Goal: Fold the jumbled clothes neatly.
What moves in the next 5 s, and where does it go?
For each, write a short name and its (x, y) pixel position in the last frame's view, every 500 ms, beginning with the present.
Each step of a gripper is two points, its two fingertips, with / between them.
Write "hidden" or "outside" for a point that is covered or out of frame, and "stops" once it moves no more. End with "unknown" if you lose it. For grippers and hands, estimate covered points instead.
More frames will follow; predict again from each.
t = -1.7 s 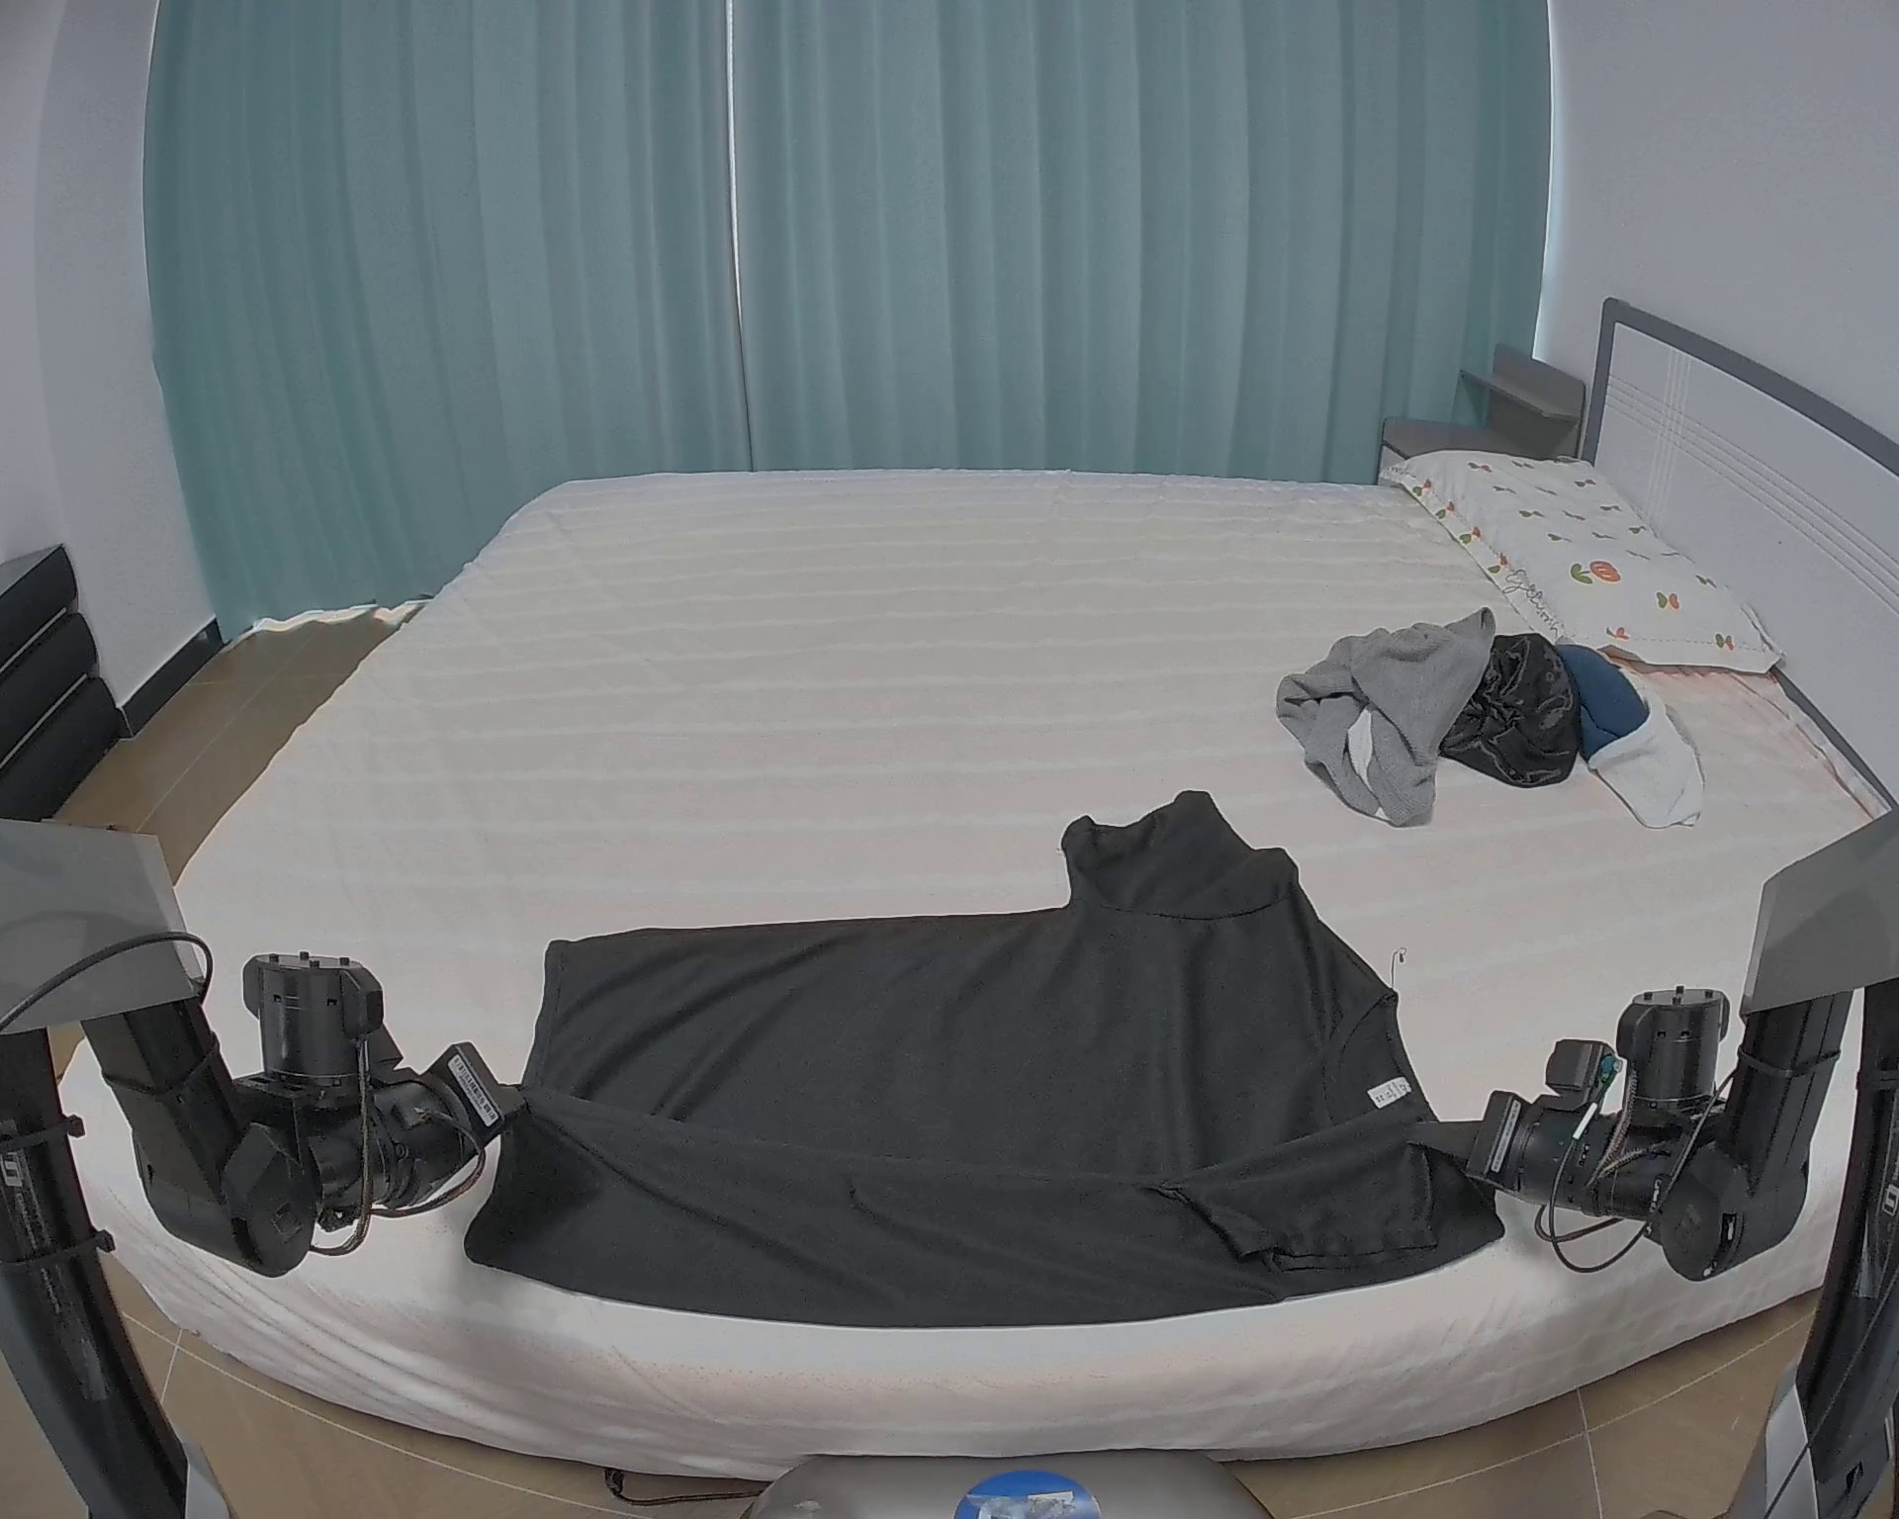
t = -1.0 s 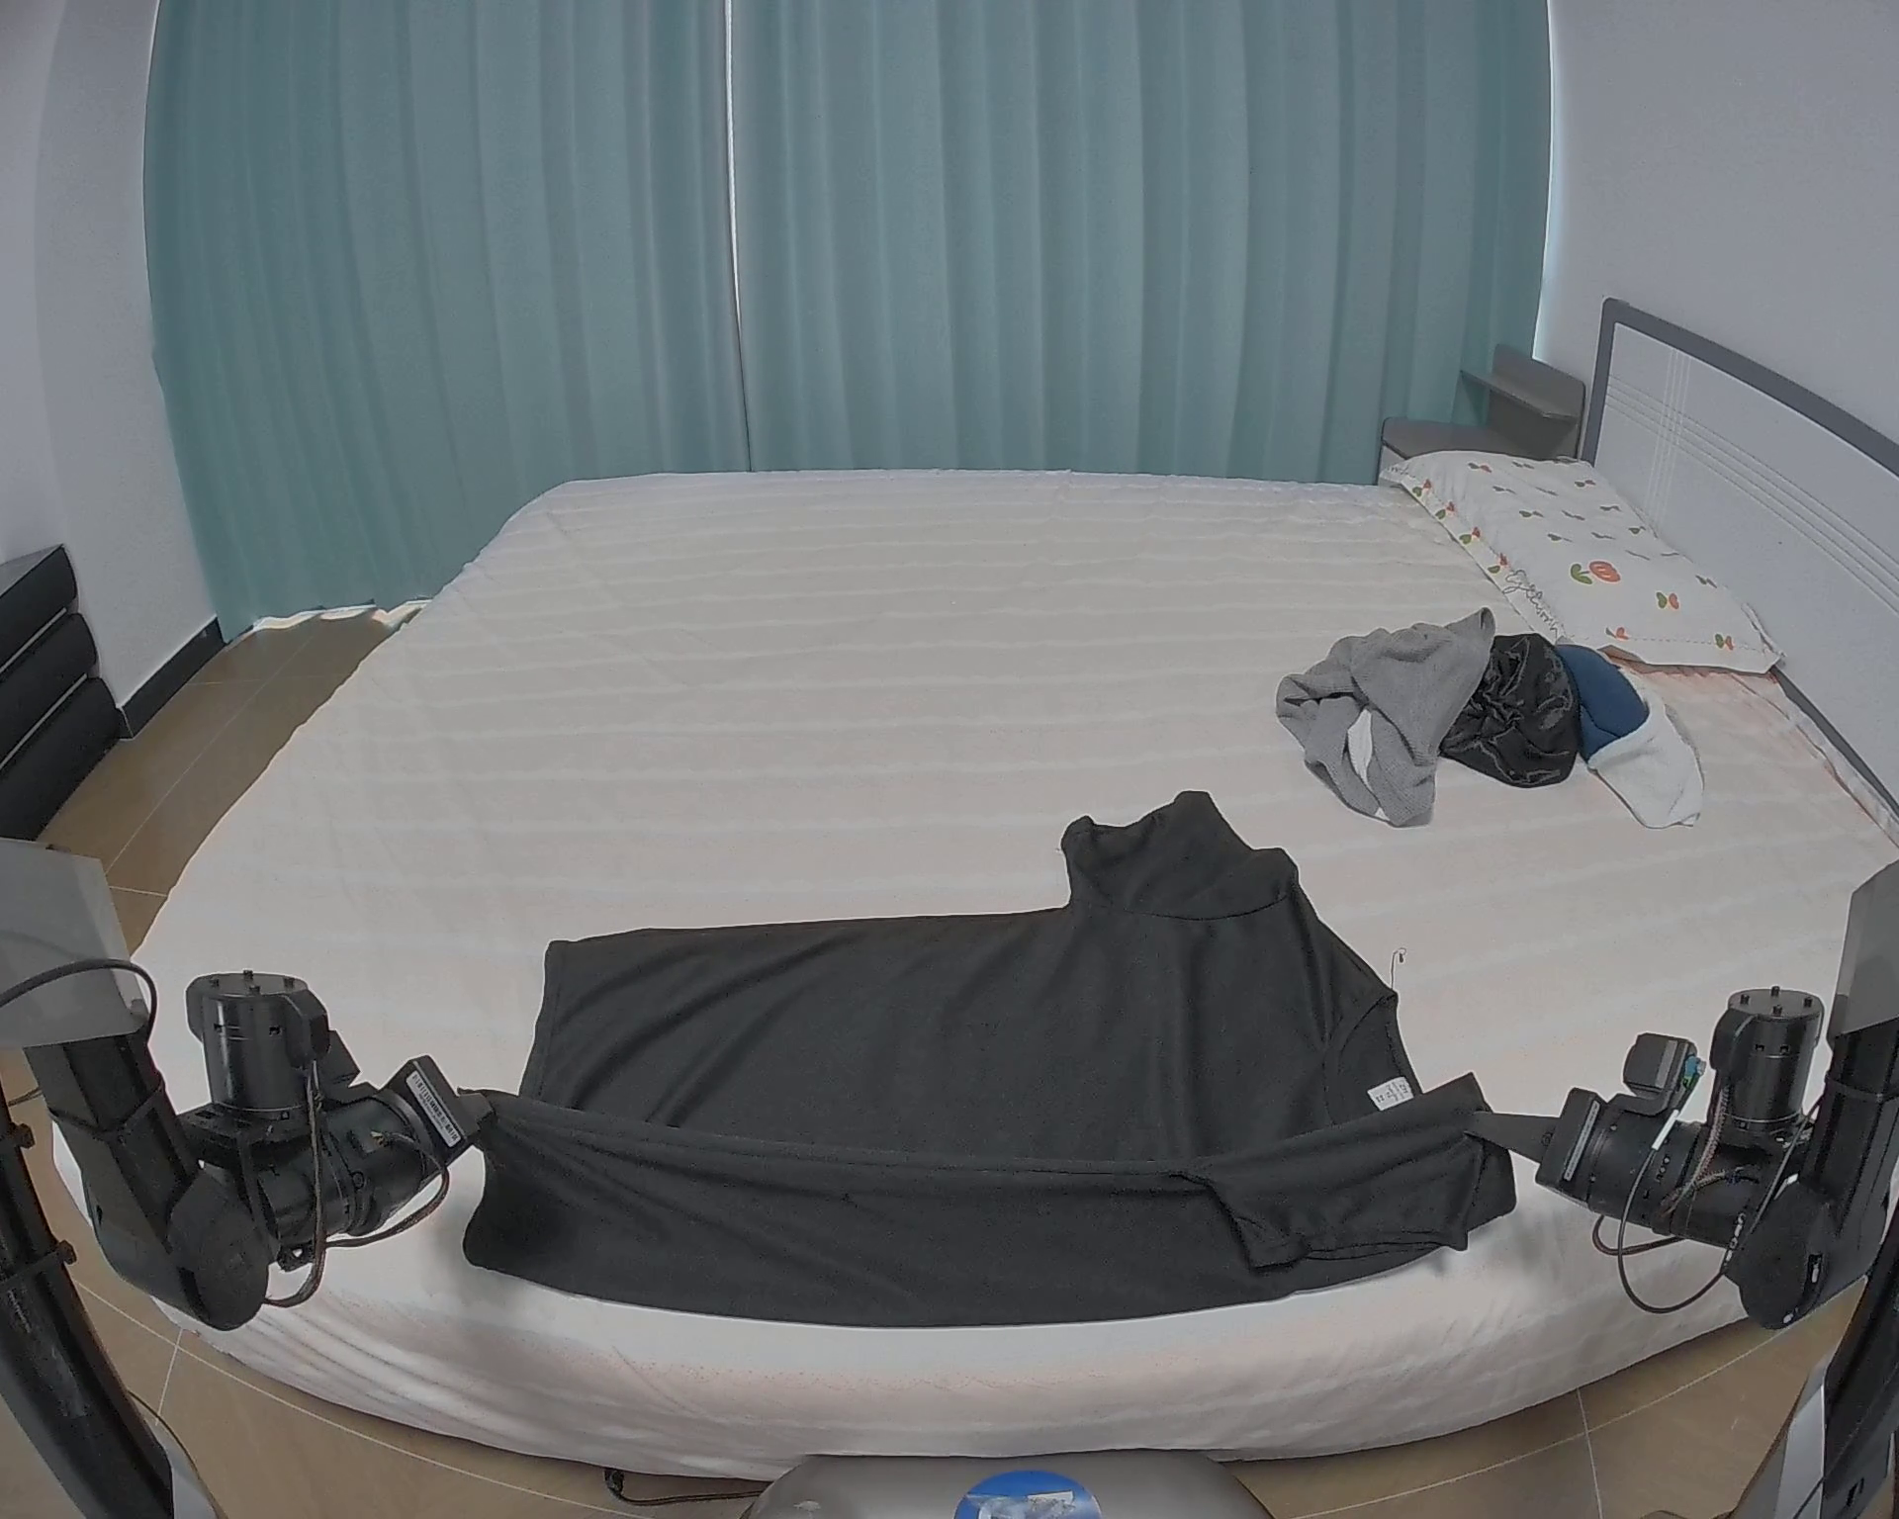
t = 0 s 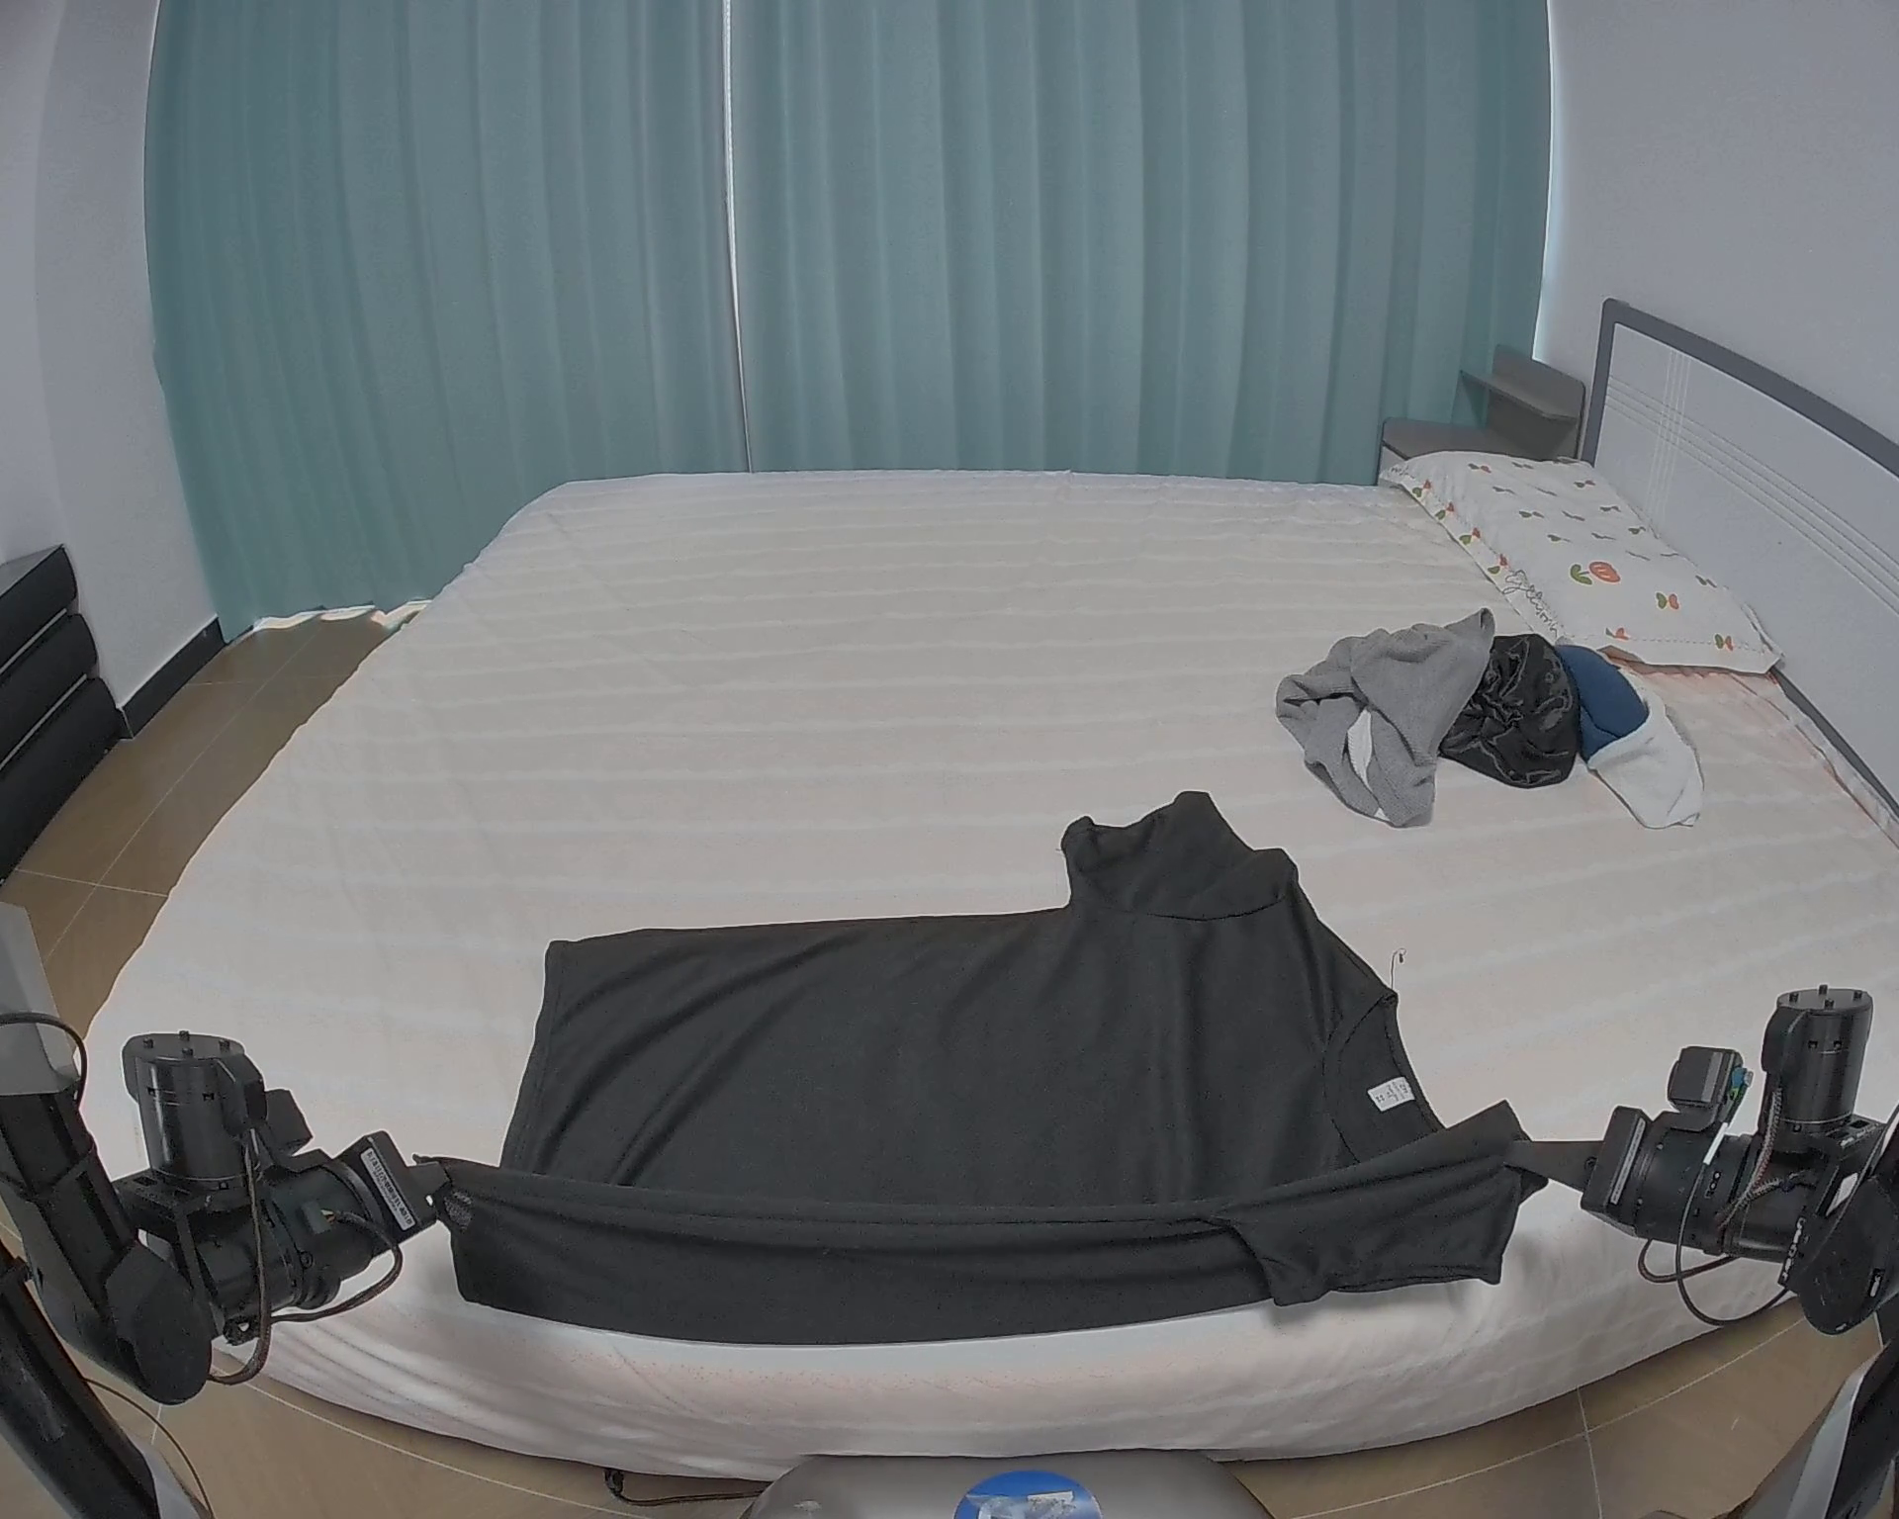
robot's left gripper: (432, 1181)/(438, 1178) (440, 1172)/(446, 1169) (468, 1152)/(474, 1149) (492, 1153)/(498, 1149) (504, 1163)/(510, 1159) (472, 1189)/(563, 1132) (439, 1167)/(529, 1107) (409, 1151)/(503, 1092) (409, 1150)/(503, 1091) (415, 1151)/(509, 1092) (431, 1149)/(525, 1086)
robot's right gripper: (1516, 1146)/(1519, 1148) (1514, 1142)/(1517, 1144) (1480, 1114)/(1483, 1117) (1454, 1120)/(1458, 1122) (1442, 1116)/(1446, 1119) (1421, 1112)/(1456, 1133) (1424, 1064)/(1483, 1122) stops

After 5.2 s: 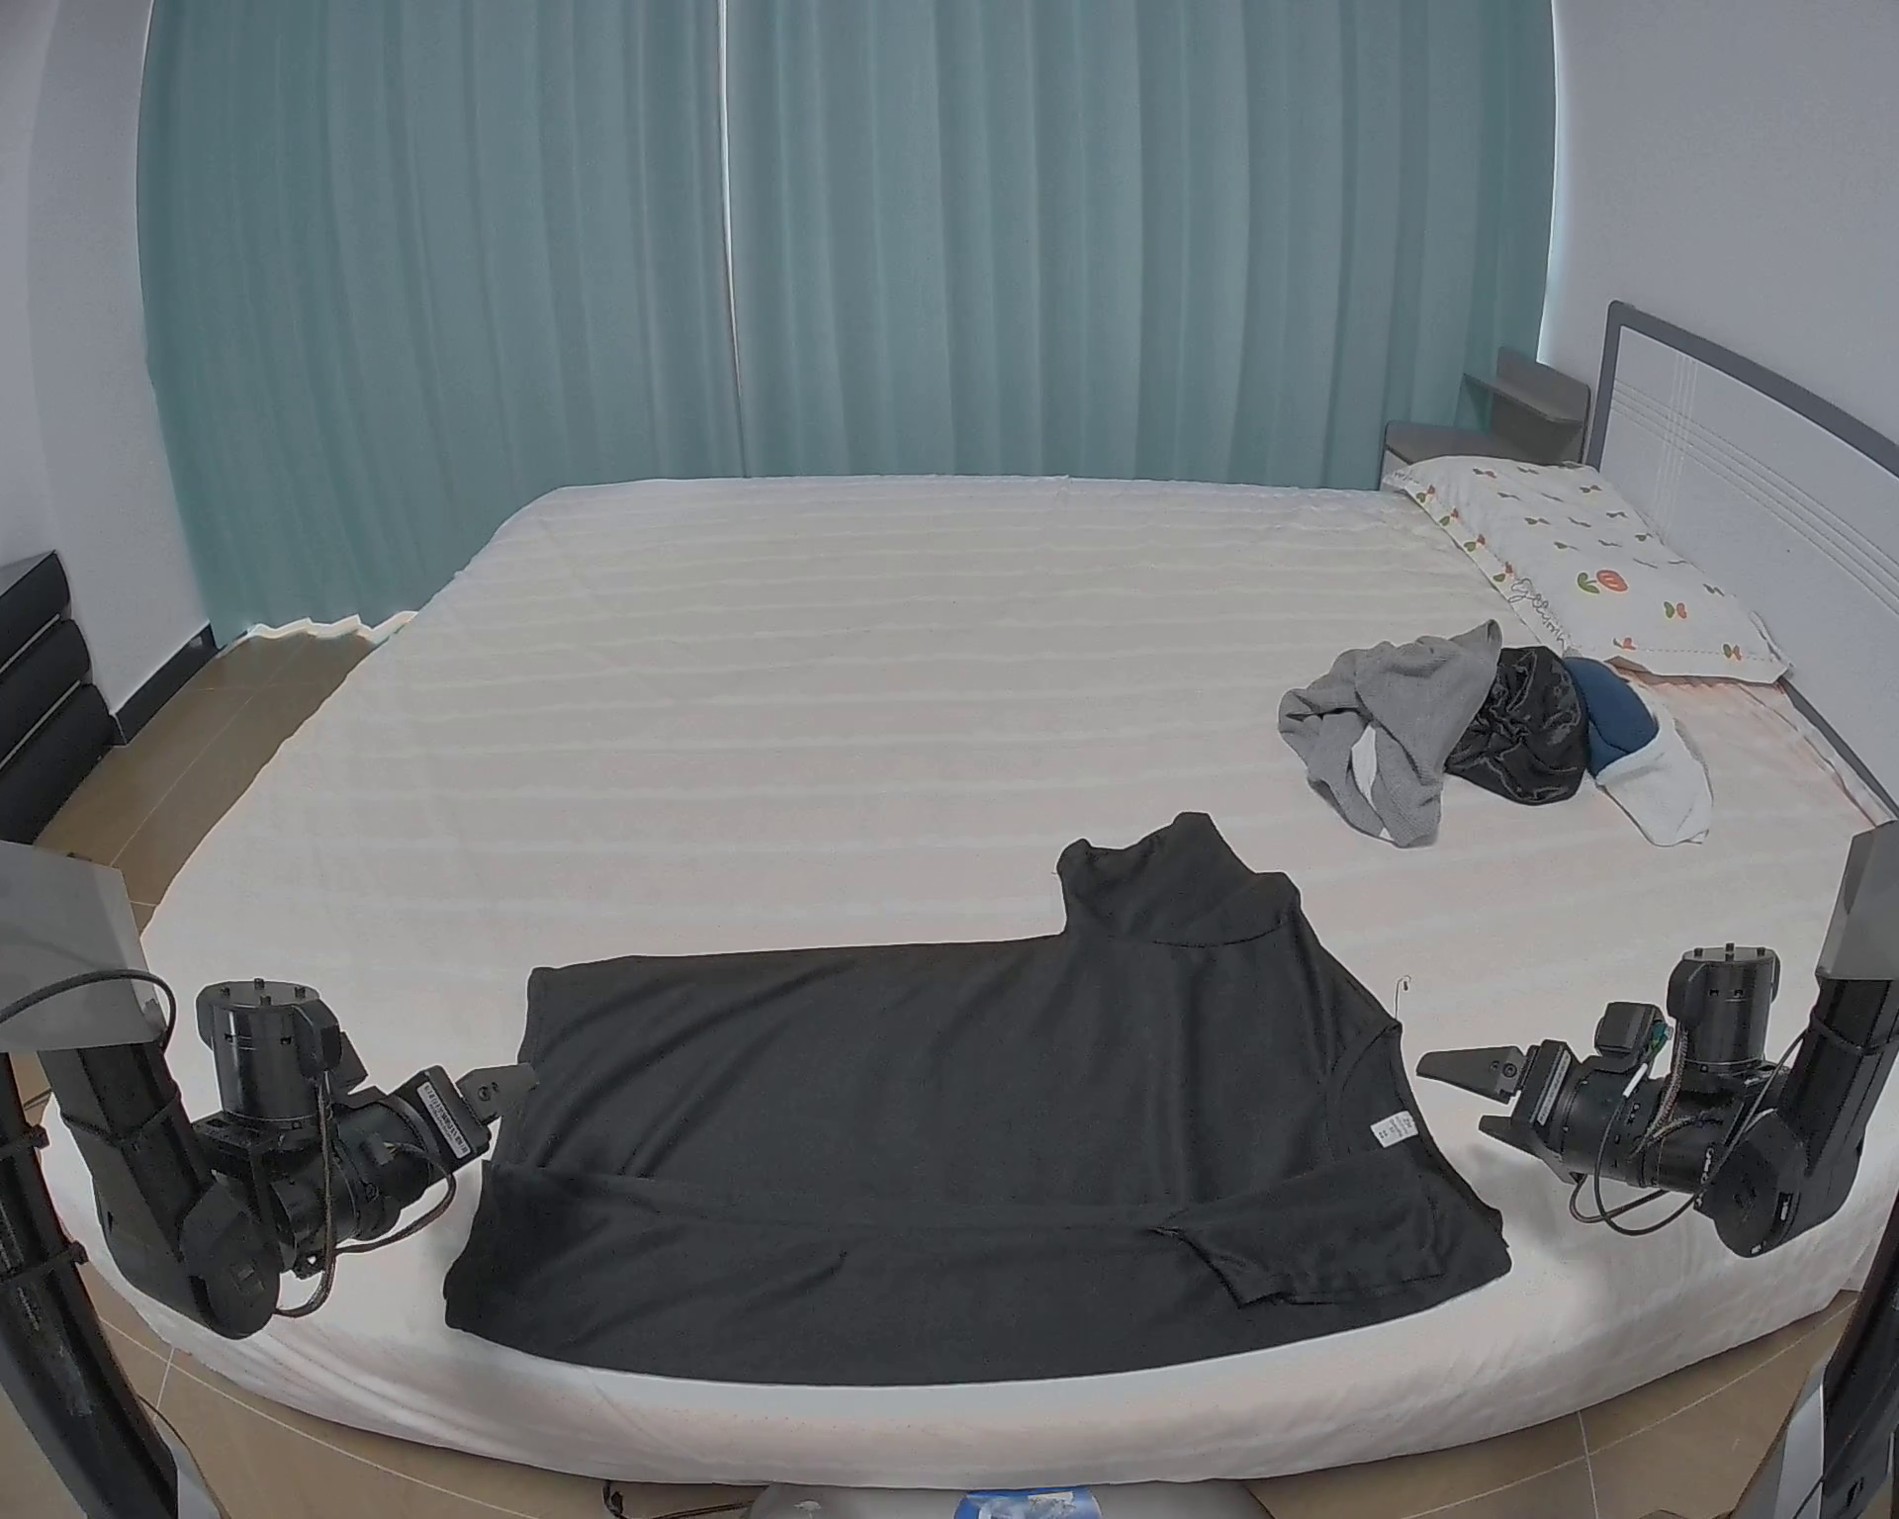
robot's left gripper: (434, 1142)/(528, 1080) (448, 1081)/(540, 1016) (483, 1042)/(572, 976) (501, 1008)/(583, 942) (522, 1006)/(589, 948) (533, 970)/(537, 966) (509, 958)/(513, 953) stops
robot's right gripper: (1427, 1059)/(1485, 1118) (1427, 1061)/(1485, 1119) (1426, 1062)/(1485, 1121) (1424, 1063)/(1483, 1121) (1416, 1068)/(1476, 1125) (1406, 1052)/(1471, 1107) (1357, 964)/(1430, 1022) (1277, 888)/(1359, 940) (1232, 881)/(1315, 928) (1233, 885)/(1304, 925) (1286, 906)/(1291, 908)

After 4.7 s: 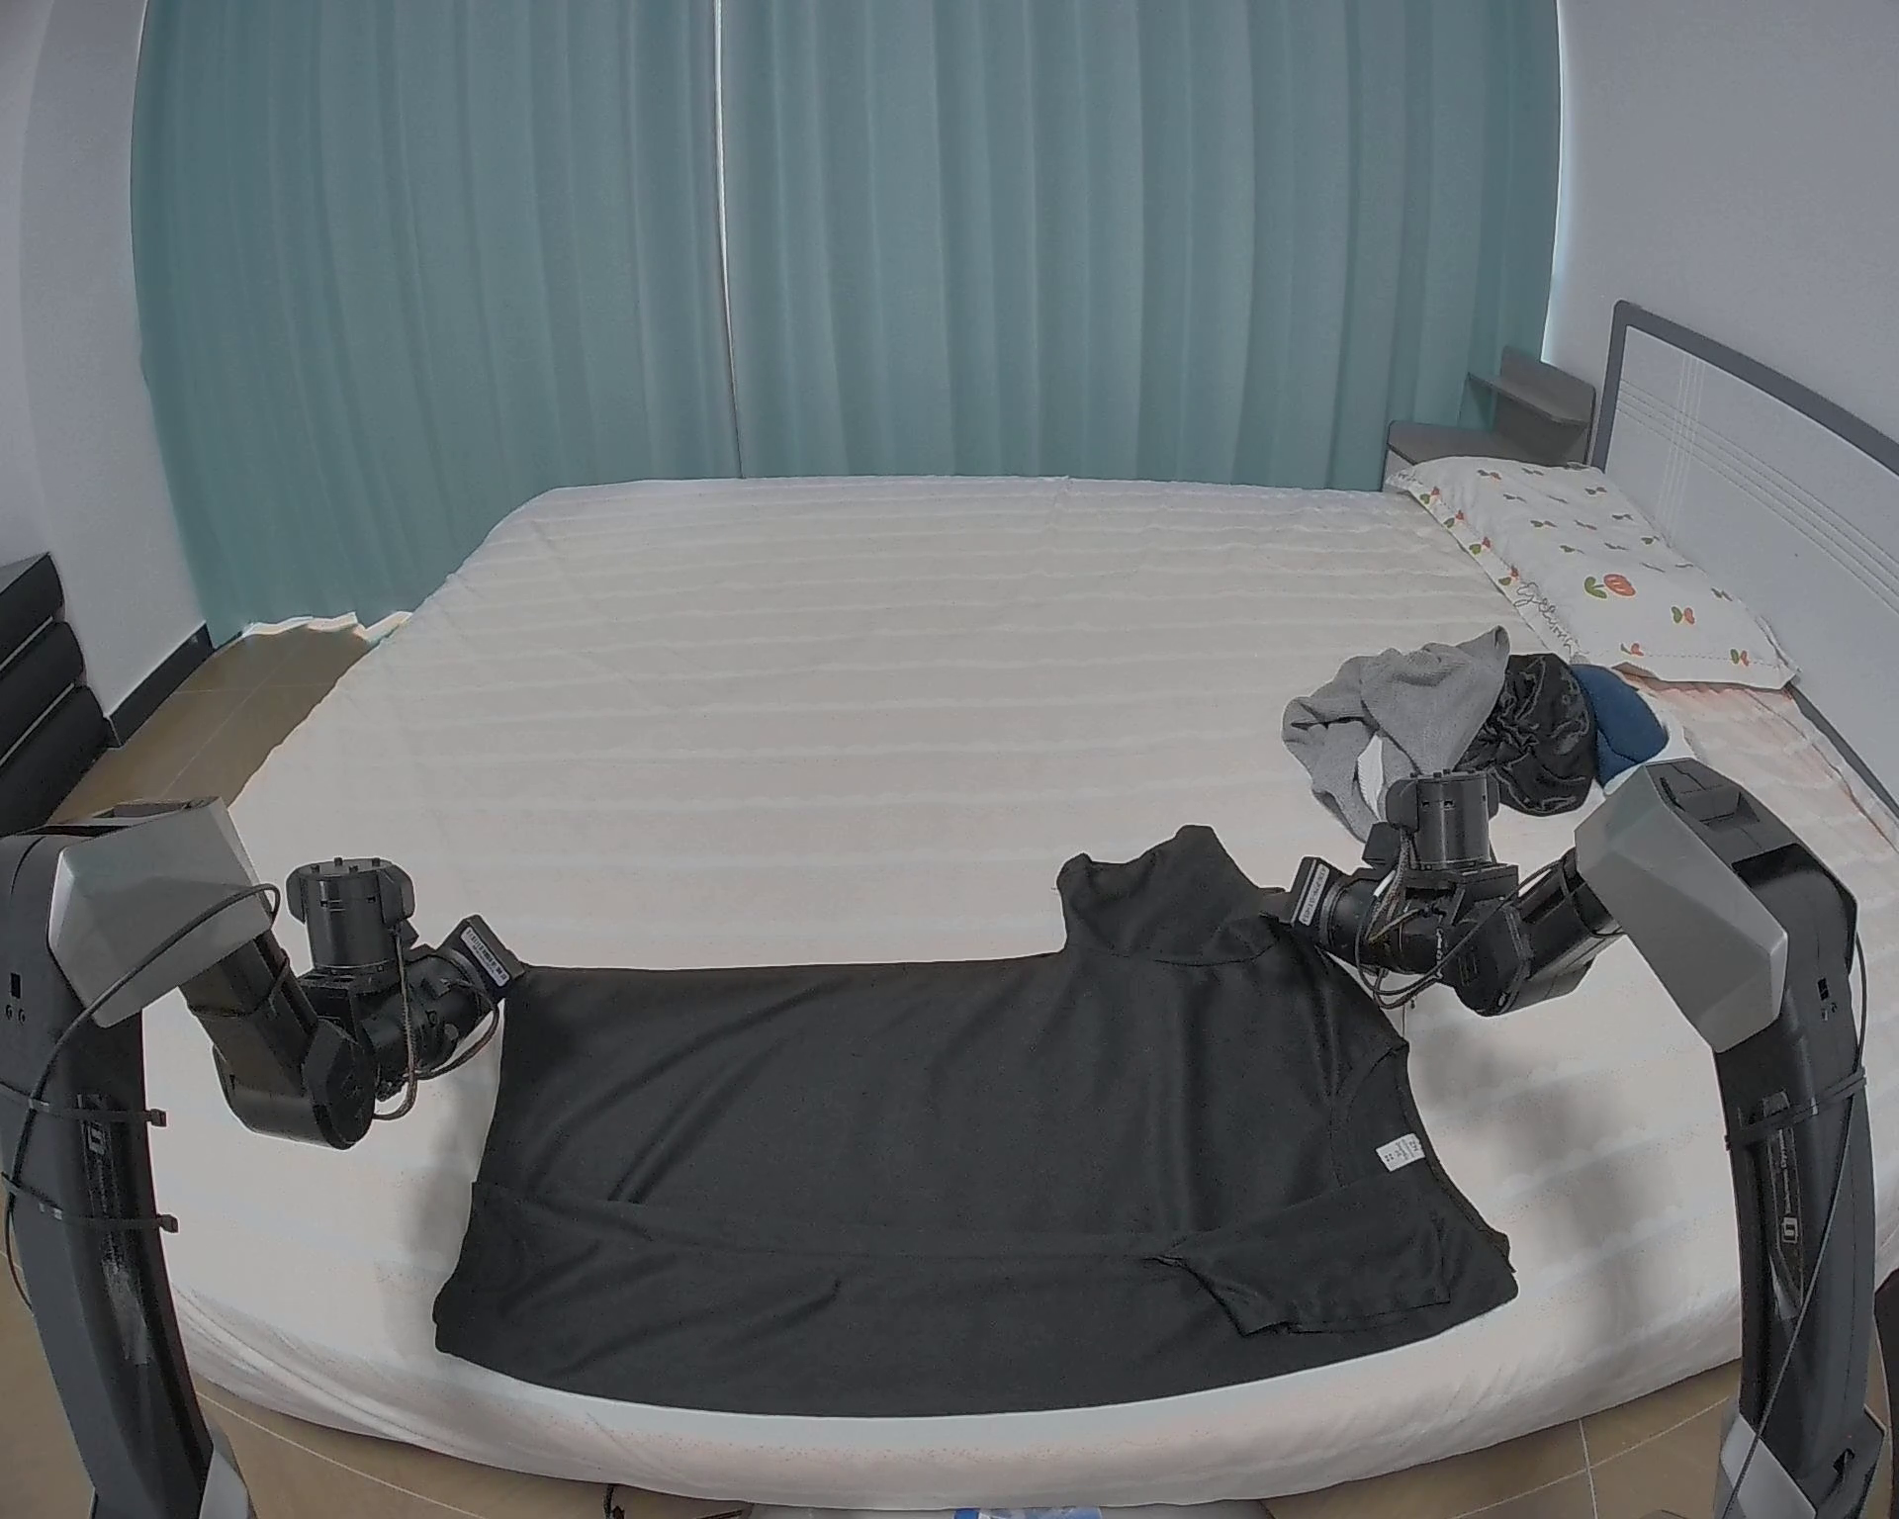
black T-shirt: (979, 1160) (976, 1158) (973, 1156) (971, 1149) (970, 1145) (967, 1164) (967, 1190) (970, 1212) (970, 1221) stops
robot's left gripper: (508, 968)/(511, 963) (503, 959)/(507, 954) (482, 941)/(486, 936) (478, 935)/(482, 931) (475, 927)/(479, 923) (470, 952)/(475, 948) (459, 989)/(463, 985) (462, 1052)/(466, 1048) (467, 1093)/(471, 1088) (448, 1070)/(452, 1066) (448, 1101)/(452, 1097)
robot's right gripper: (1269, 901)/(1282, 909) (1294, 895)/(1299, 898) (1313, 864)/(1318, 867) (1335, 845)/(1340, 848) (1353, 841)/(1357, 845) (1364, 904)/(1368, 907) (1385, 979)/(1389, 983) (1399, 1068)/(1403, 1071) (1404, 1120)/(1408, 1123) (1431, 1100)/(1436, 1103) (1426, 1156)/(1431, 1158)

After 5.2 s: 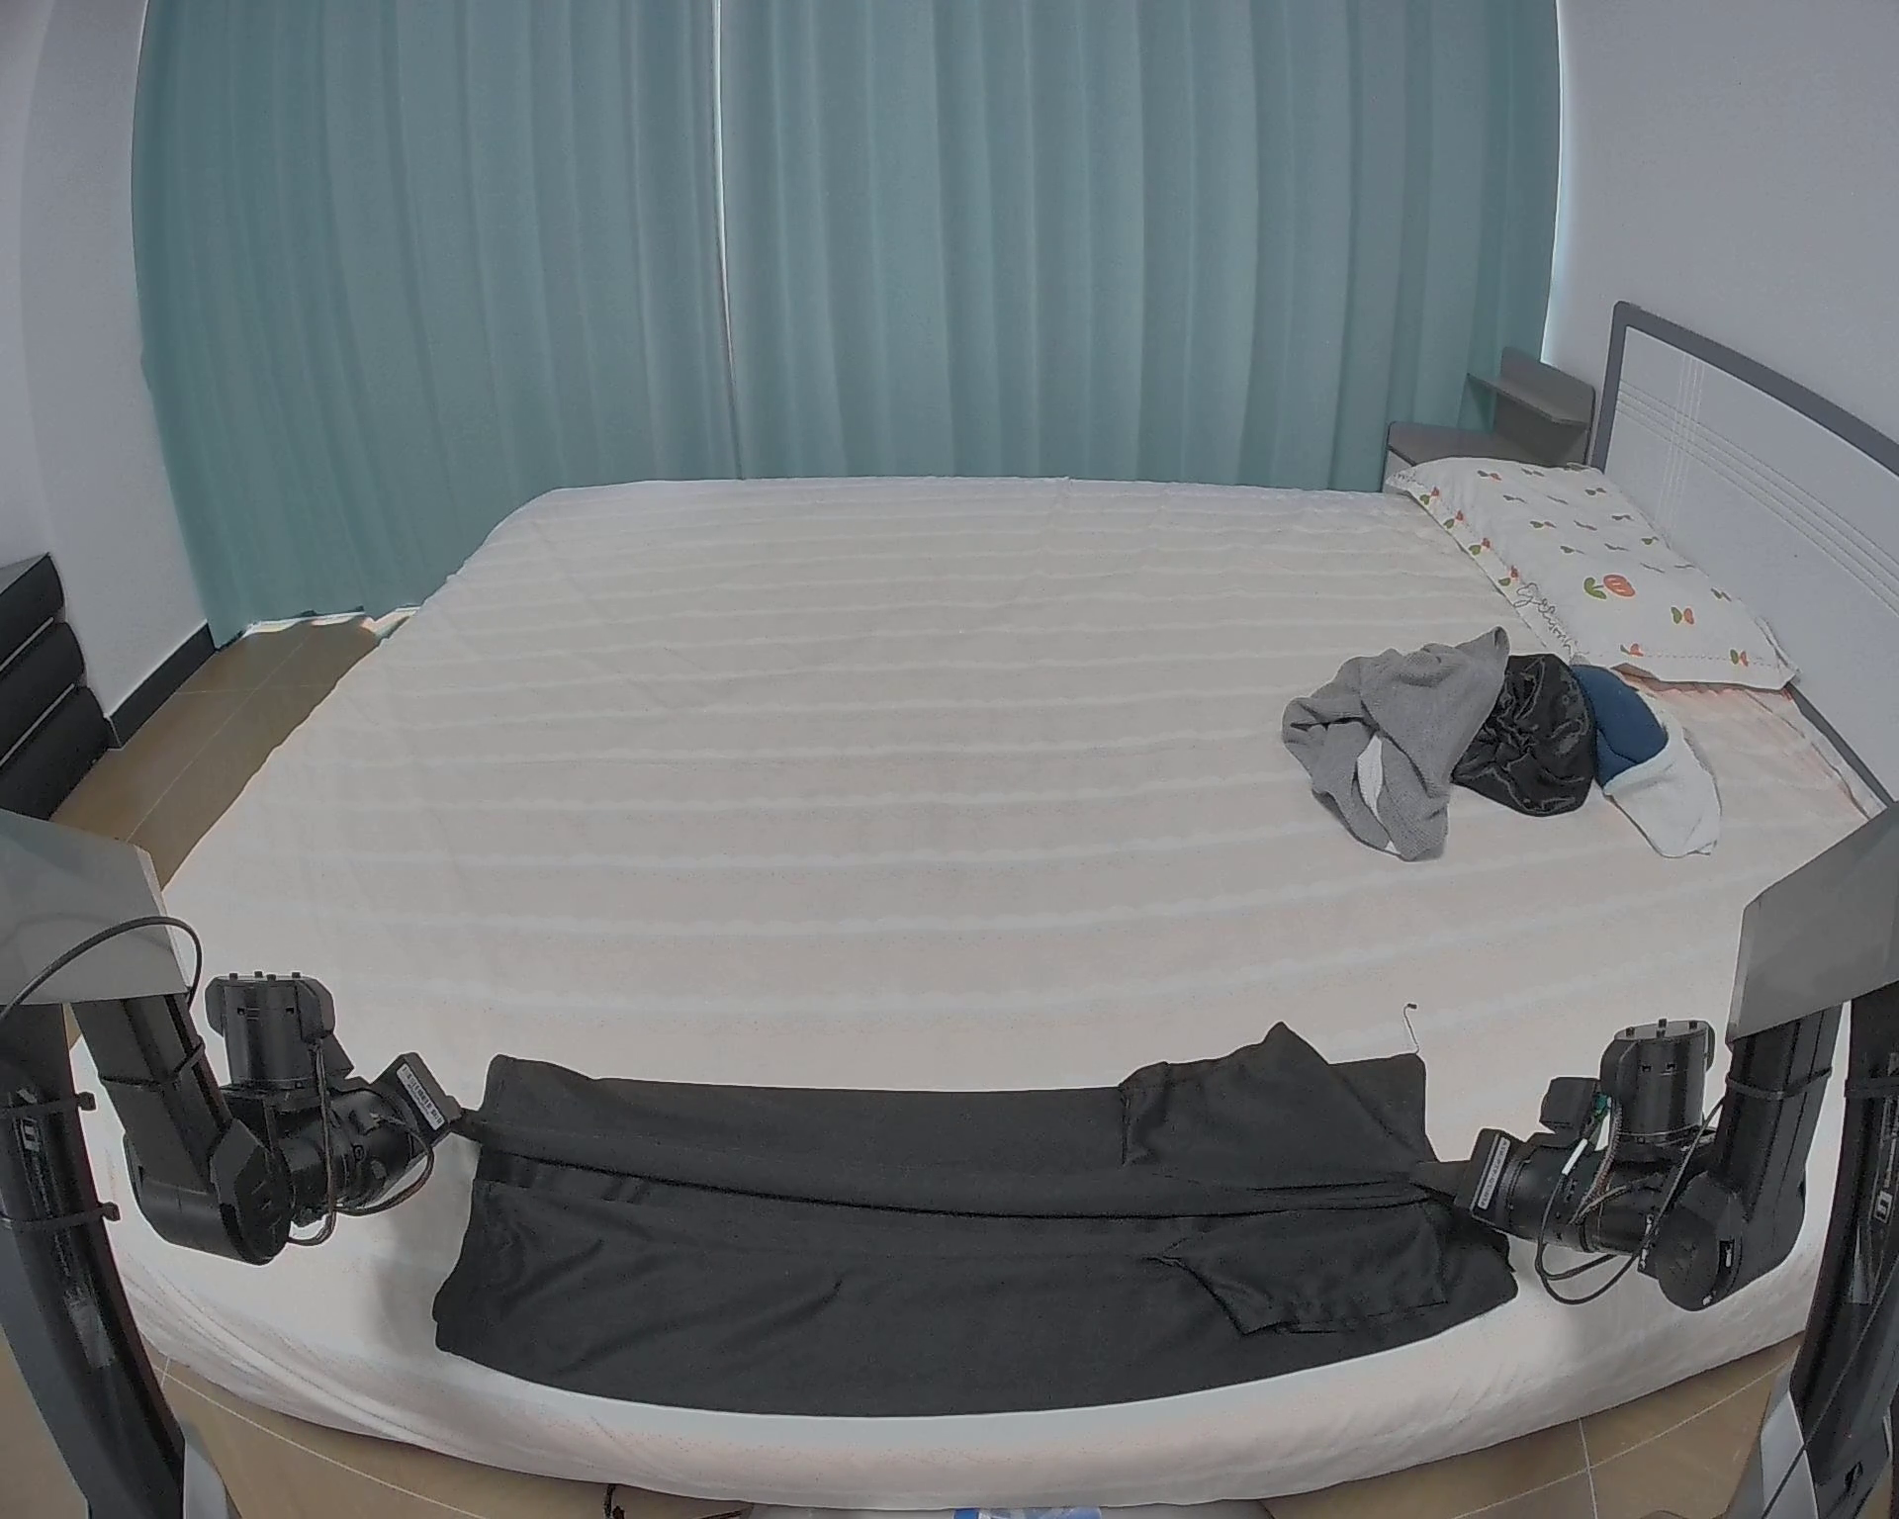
robot's left gripper: (450, 1113)/(455, 1109) (413, 1139)/(490, 1067) (423, 1093)/(493, 1013) (479, 1086)/(543, 1021) (490, 1060)/(494, 1056) (473, 1054)/(477, 1049) (474, 1055)/(478, 1050) (476, 1060)/(480, 1055) (450, 1085)/(507, 1025) (456, 1032)/(520, 936) (563, 1106)/(643, 1018)
robot's right gripper: (1422, 1167)/(1427, 1169) (1394, 1128)/(1468, 1165) (1418, 1069)/(1484, 1120) (1420, 1052)/(1483, 1108) (1416, 1028)/(1477, 1085) (1392, 1015)/(1450, 1077) (1397, 1052)/(1401, 1056) (1414, 1025)/(1418, 1028) (1392, 1000)/(1446, 1057) (1416, 982)/(1468, 1054) (1407, 996)/(1460, 1067)

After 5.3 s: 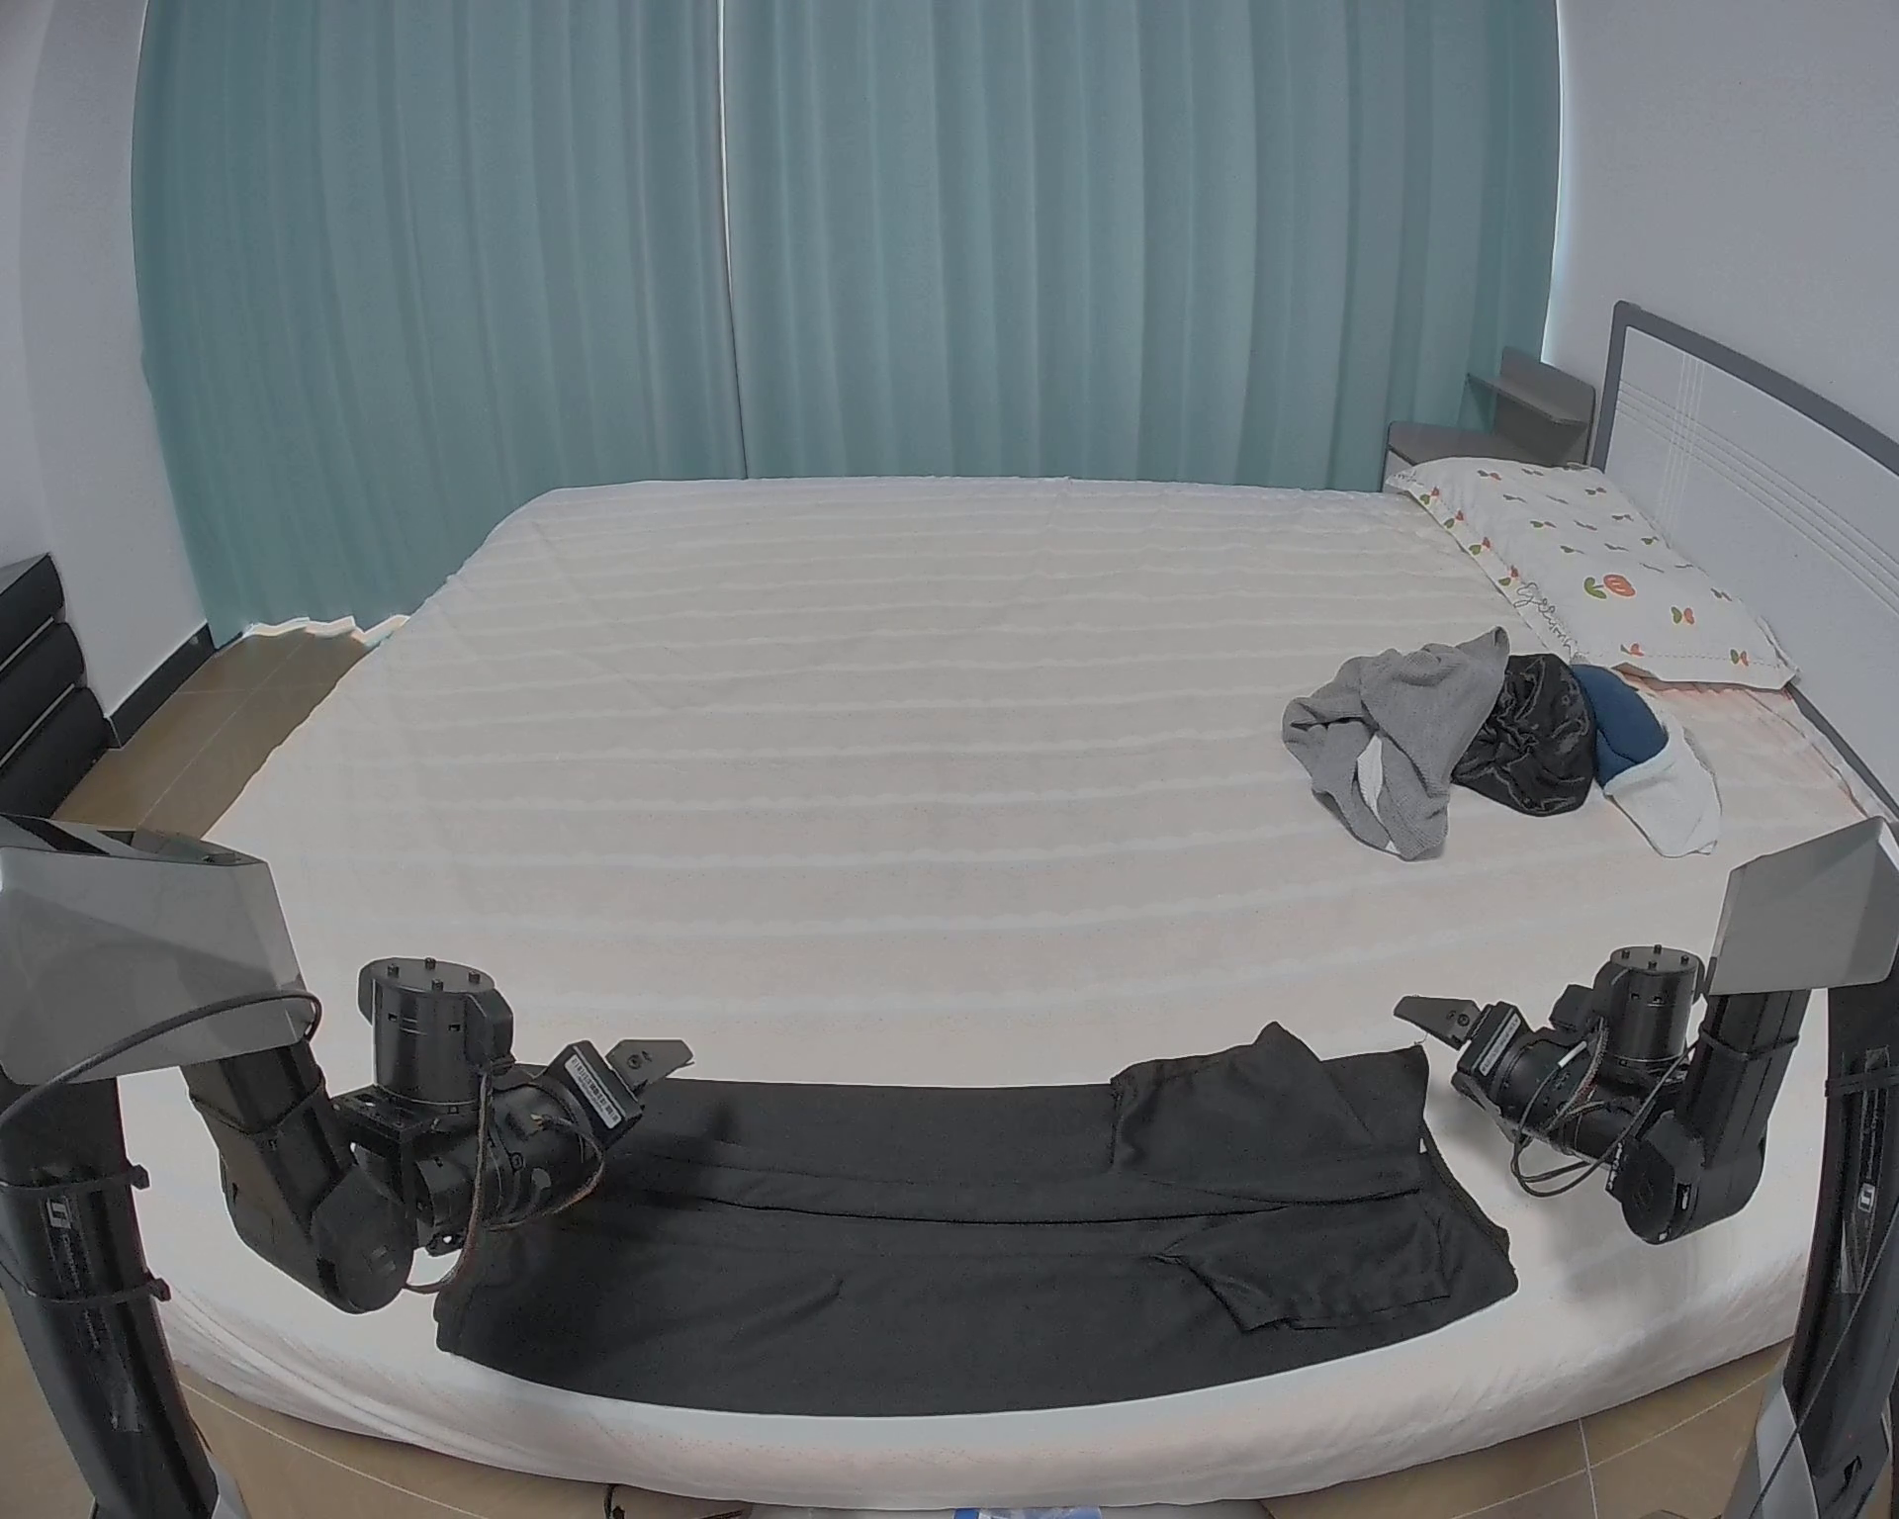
robot's left gripper: (593, 1139)/(682, 1057) (591, 1190)/(691, 1120) (579, 1146)/(679, 1075) (662, 1127)/(759, 1048) (672, 1209)/(779, 1140) (686, 1168)/(796, 1096) (763, 1215)/(881, 1155) (659, 1170)/(772, 1100) (504, 1155)/(611, 1089) (429, 1180)/(522, 1105) (444, 1199)/(520, 1133)

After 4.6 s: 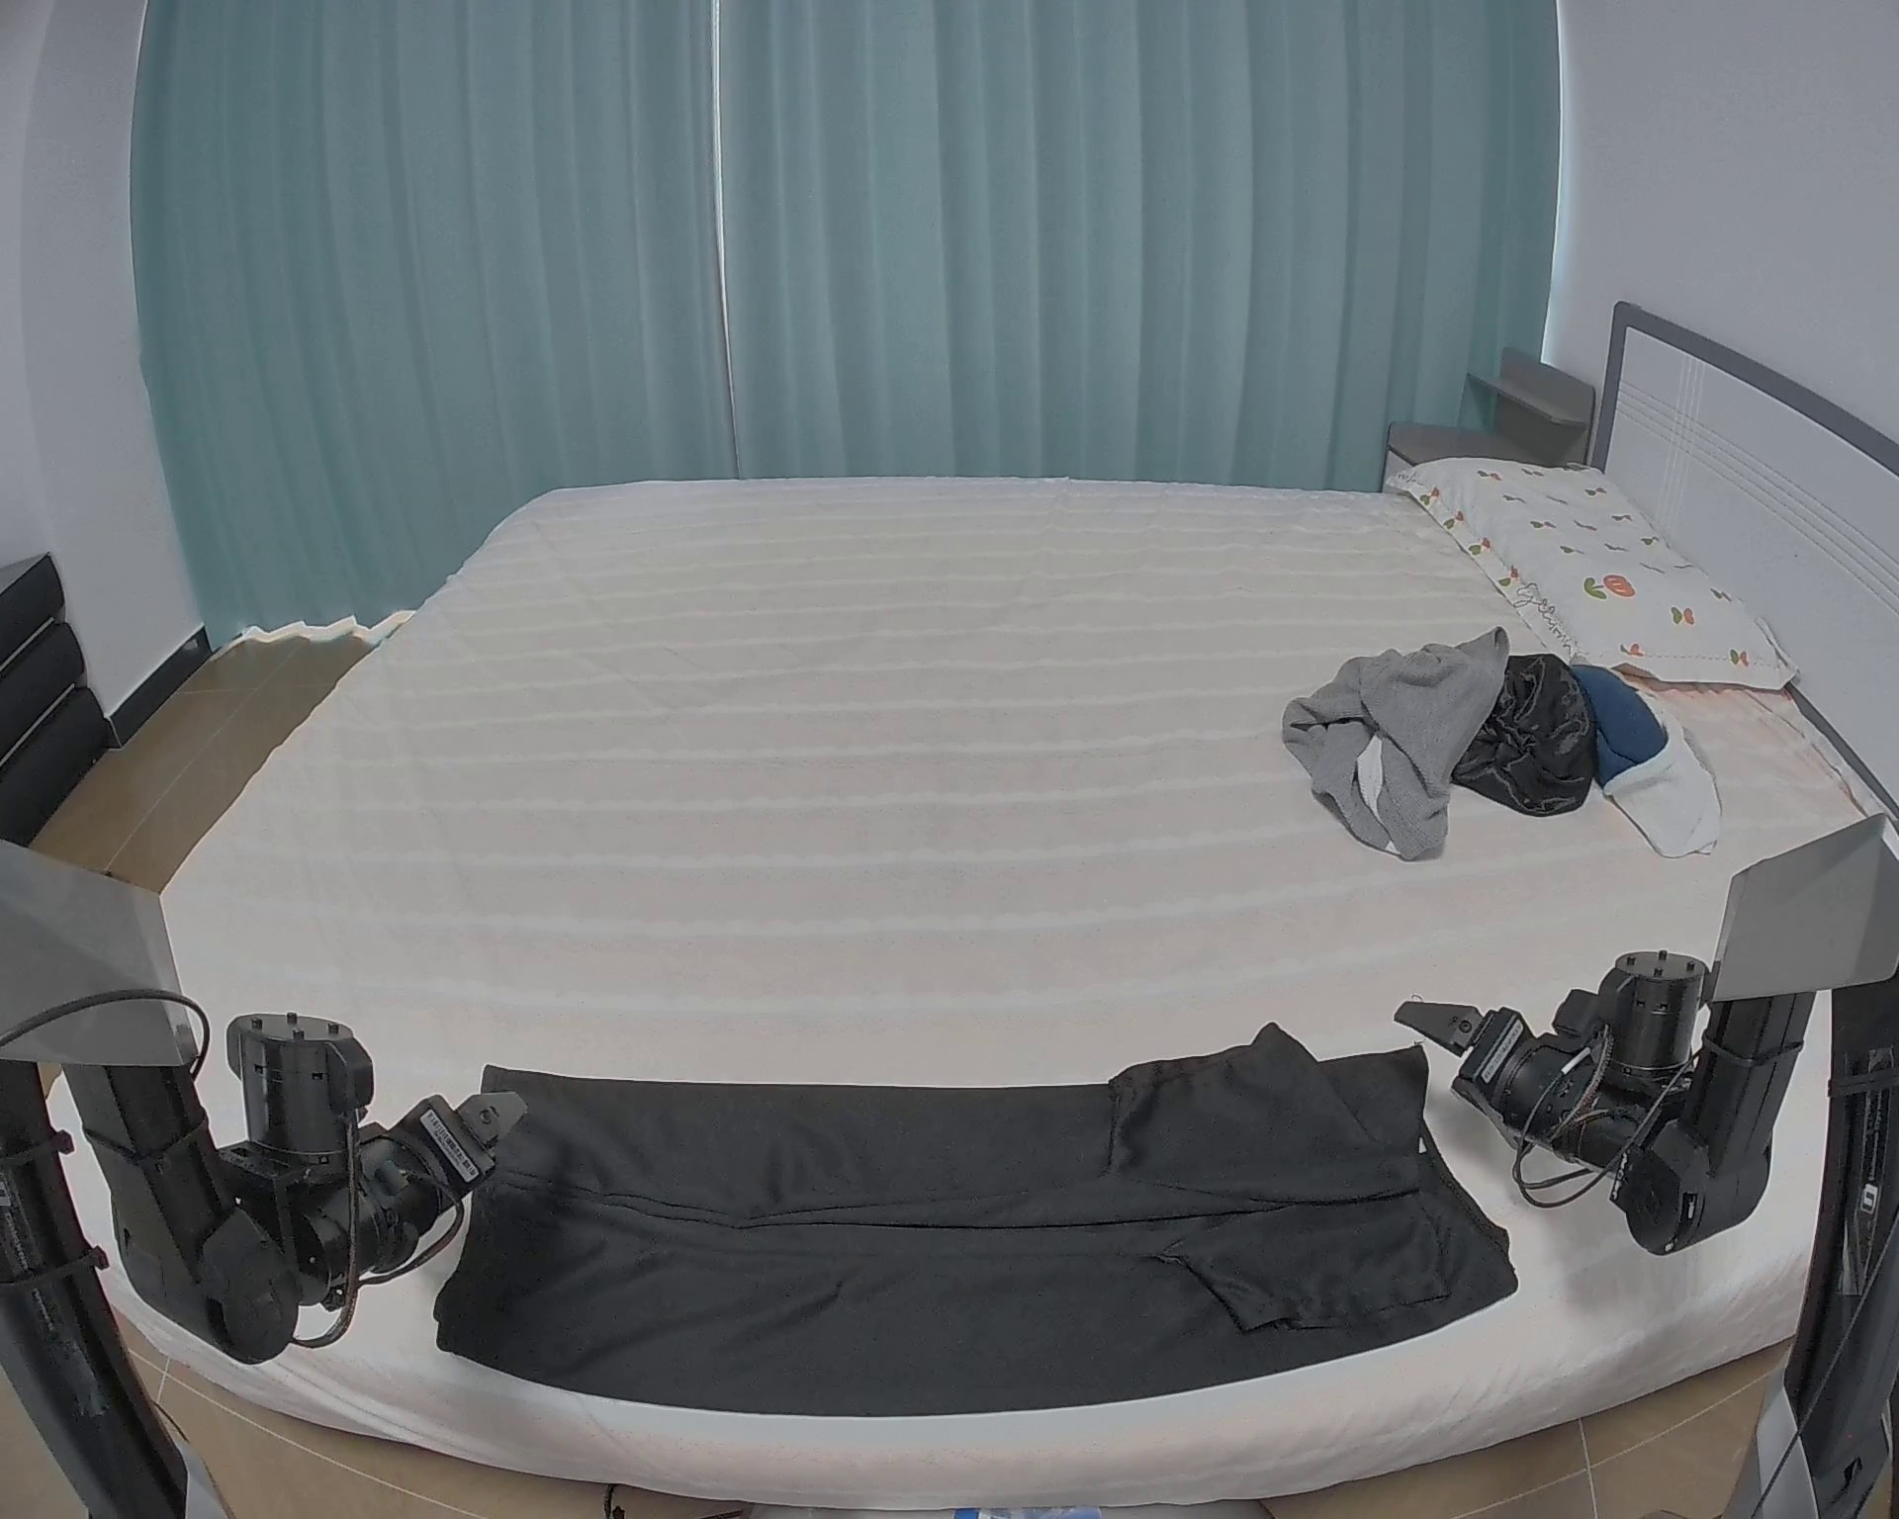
robot's left gripper: (427, 1187)/(519, 1111) (457, 1189)/(503, 1150) (466, 1186)/(471, 1183) (439, 1186)/(489, 1150) (462, 1174)/(543, 1096) (479, 1154)/(484, 1149) (467, 1160)/(472, 1155) (442, 1180)/(510, 1123) (457, 1108)/(537, 1035) (494, 1075)/(499, 1071) (477, 1072)/(481, 1068)

